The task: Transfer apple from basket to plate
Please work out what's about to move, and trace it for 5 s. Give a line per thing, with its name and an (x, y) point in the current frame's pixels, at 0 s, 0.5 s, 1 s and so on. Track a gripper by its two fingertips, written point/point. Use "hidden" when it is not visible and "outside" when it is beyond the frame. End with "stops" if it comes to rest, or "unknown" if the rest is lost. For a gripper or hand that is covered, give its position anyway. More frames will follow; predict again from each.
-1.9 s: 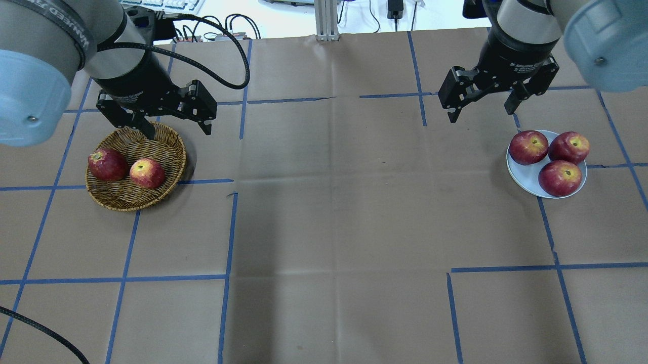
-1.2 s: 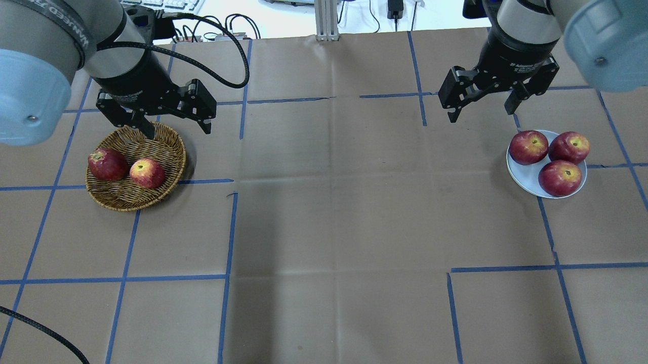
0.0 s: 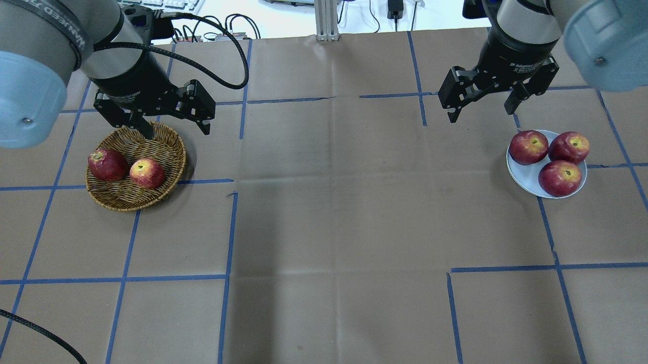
red-yellow apple: (147, 174) (147, 174) (147, 174) (147, 174) (147, 174) (147, 174) (147, 174) (147, 174) (147, 174) (142, 167) (138, 159)
robot's left gripper: (154, 135)/(206, 131) (155, 138)/(206, 133) (150, 138)/(201, 134) (132, 136)/(180, 140) (118, 140)/(159, 146) (125, 148)/(160, 156) (131, 154)/(163, 161) (133, 164)/(164, 172) (136, 167)/(165, 174) (141, 170)/(165, 175) (137, 158)/(156, 163)

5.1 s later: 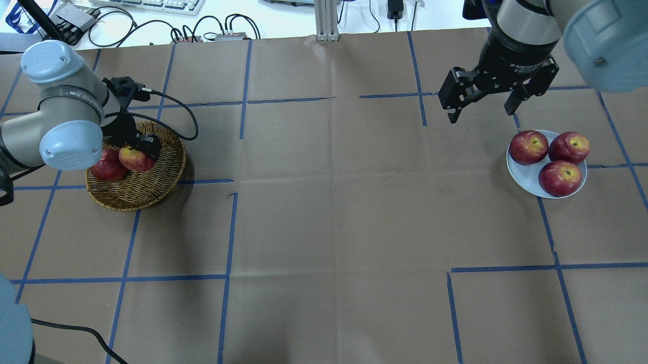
red-yellow apple: (137, 157) (203, 158) (269, 160) (309, 163) (324, 168) (334, 170) stops
robot's left gripper: (136, 153)/(157, 158) (190, 146)/(213, 149) (263, 150)/(286, 151) (313, 164)/(335, 164) (323, 166)/(344, 167) (324, 167)/(345, 168) (316, 157)/(350, 158) (275, 125)/(315, 128) (194, 120)/(242, 124) (146, 141)/(198, 143) (137, 151)/(189, 154)
robot's right gripper: (453, 118)/(505, 111) (453, 118)/(505, 111) (453, 118)/(505, 111) (453, 118)/(505, 111) (453, 119)/(505, 112) (453, 119)/(505, 112) (452, 121)/(503, 114) (448, 117)/(499, 110) (426, 115)/(473, 110) (365, 126)/(408, 123) (327, 146)/(363, 144)

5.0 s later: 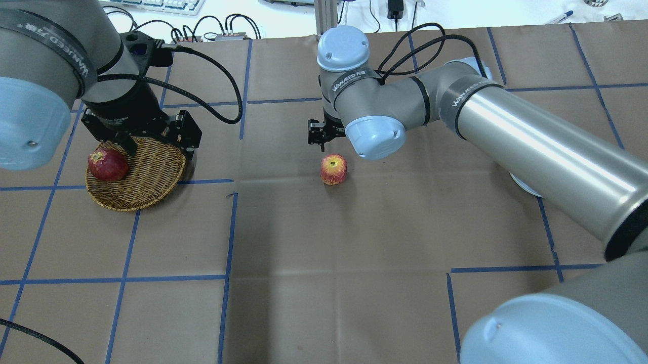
red-yellow apple: (334, 169) (334, 169) (334, 170) (352, 161) (390, 140) (429, 120) (533, 128) (578, 137) (571, 140) (568, 144) (565, 147)
robot's left gripper: (137, 151)/(189, 154) (141, 150)/(191, 153) (140, 149)/(191, 152) (142, 150)/(193, 153) (145, 145)/(196, 148) (148, 140)/(199, 143) (148, 137)/(199, 140) (149, 136)/(201, 139) (155, 135)/(206, 138) stops
robot's right gripper: (327, 146)/(364, 144) (316, 161)/(350, 159) (317, 169)/(350, 166) (324, 173)/(348, 171) (336, 157)/(358, 155) (412, 124)/(437, 122) (518, 132)/(542, 127) (566, 143)/(589, 136) (552, 142)/(574, 135) (549, 146)/(570, 140) (552, 143)/(588, 133)

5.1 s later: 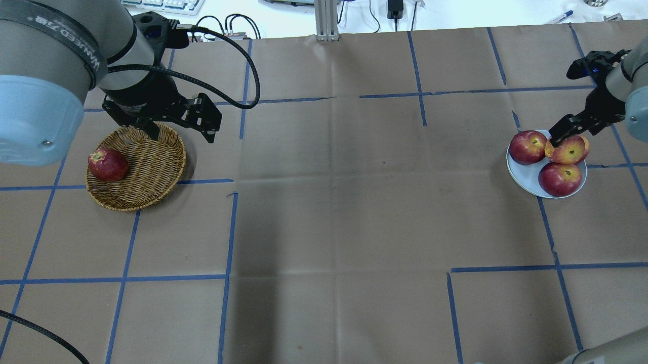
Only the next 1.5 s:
robot's right gripper: (555, 141)/(591, 131) (554, 131)/(594, 120) (505, 131)/(550, 124) (463, 142)/(513, 135)

